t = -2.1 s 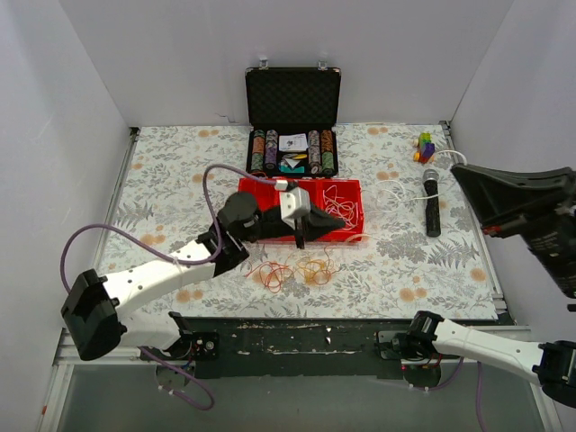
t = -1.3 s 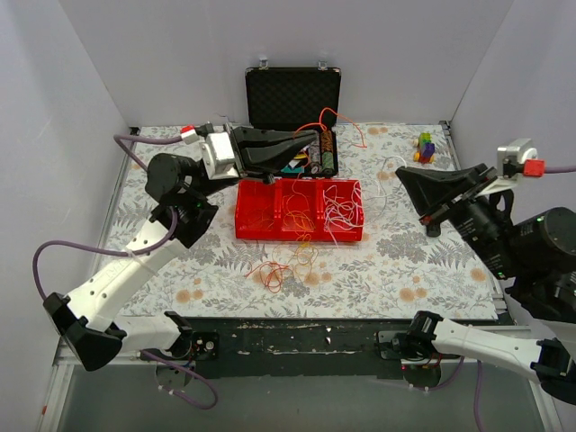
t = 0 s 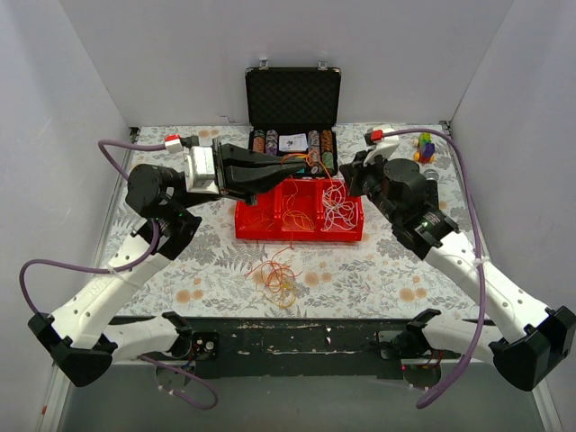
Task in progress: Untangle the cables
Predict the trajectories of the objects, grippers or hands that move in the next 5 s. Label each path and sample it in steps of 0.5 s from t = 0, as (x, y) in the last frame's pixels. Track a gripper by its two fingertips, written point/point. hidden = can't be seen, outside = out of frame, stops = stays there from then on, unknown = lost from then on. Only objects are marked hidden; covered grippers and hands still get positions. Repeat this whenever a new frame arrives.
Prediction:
orange cable: (302, 189) (302, 189) (302, 189) (302, 189) (302, 189) (294, 176) (291, 168) (292, 166) (291, 167) (290, 163) (286, 163)
yellow cable: (280, 288) (283, 290) (283, 291) (283, 291) (283, 291) (282, 288) (282, 287) (283, 287) (283, 287) (284, 288) (292, 291)
robot's left gripper: (304, 159)/(305, 163) (301, 161)/(301, 164) (300, 161)/(301, 165) (301, 162)/(301, 165) (300, 161)/(301, 165) (294, 129)/(296, 132) (299, 114)/(301, 117) (300, 116)/(301, 119) (299, 122)/(300, 125) (296, 120)/(297, 123) (287, 105)/(289, 108)
robot's right gripper: (342, 165)/(342, 165) (350, 169)/(350, 169) (350, 157)/(350, 157) (345, 184)/(345, 184) (342, 195)/(342, 195) (331, 194)/(354, 190) (295, 252)/(313, 234) (283, 269)/(299, 253) (281, 272)/(291, 263) (288, 274)/(293, 270) (307, 276)/(307, 276)

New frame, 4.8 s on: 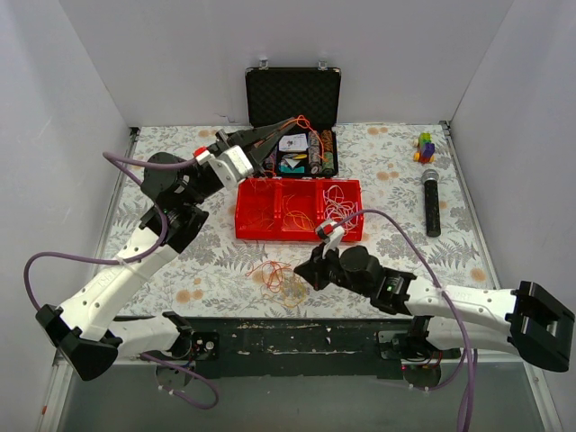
orange cable: (290, 158) (283, 168) (284, 180) (275, 193) (267, 199) (262, 203) (261, 203) stops
yellow cable: (288, 289) (297, 292) (301, 293) (304, 292) (308, 291) (311, 291) (312, 291) (314, 292) (314, 292) (315, 292) (337, 283)
robot's left gripper: (294, 117)/(296, 120) (292, 132)/(294, 134) (292, 143)/(293, 146) (289, 162)/(291, 164) (269, 162)/(271, 164) (261, 197)/(263, 198) (249, 201)/(251, 202) (241, 196)/(242, 197) (257, 204)/(262, 209) (251, 179)/(273, 204) (277, 247)/(278, 283)
robot's right gripper: (295, 268)/(295, 268) (312, 276)/(312, 276) (318, 275)/(318, 275) (321, 274)/(321, 274) (325, 272)/(325, 272) (326, 273)/(326, 273) (328, 271)/(328, 271) (329, 273)/(329, 273) (329, 273)/(329, 273) (329, 273)/(329, 273) (335, 264)/(335, 264)

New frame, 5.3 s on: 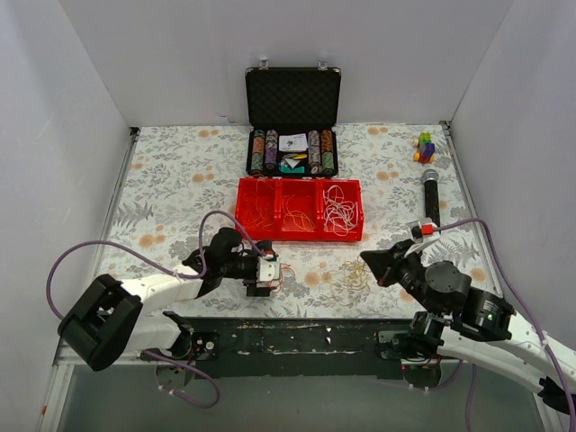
orange cable: (273, 274) (275, 273) (275, 272) (275, 257) (271, 220) (260, 180) (258, 182) (260, 195) (259, 206) (258, 210) (257, 211)
yellow cable: (351, 277) (339, 261) (321, 221) (310, 202) (300, 201) (291, 199) (294, 209) (296, 219) stops
robot's left gripper: (278, 257)/(277, 288) (277, 265)/(277, 267) (277, 253)/(278, 255) (275, 237)/(276, 239) (261, 179)/(262, 181) (250, 151)/(252, 153) (246, 146)/(248, 147) (248, 138)/(250, 140) (258, 157)/(259, 158) (254, 197)/(266, 214) (252, 132)/(278, 160)
robot's right gripper: (362, 252)/(362, 252) (359, 244)/(359, 244) (320, 176)/(320, 176) (312, 165)/(312, 165) (299, 160)/(299, 160) (292, 158)/(292, 158) (293, 187)/(293, 187) (298, 201)/(313, 197) (305, 177)/(323, 172) (319, 191)/(338, 187) (338, 204)/(360, 202)

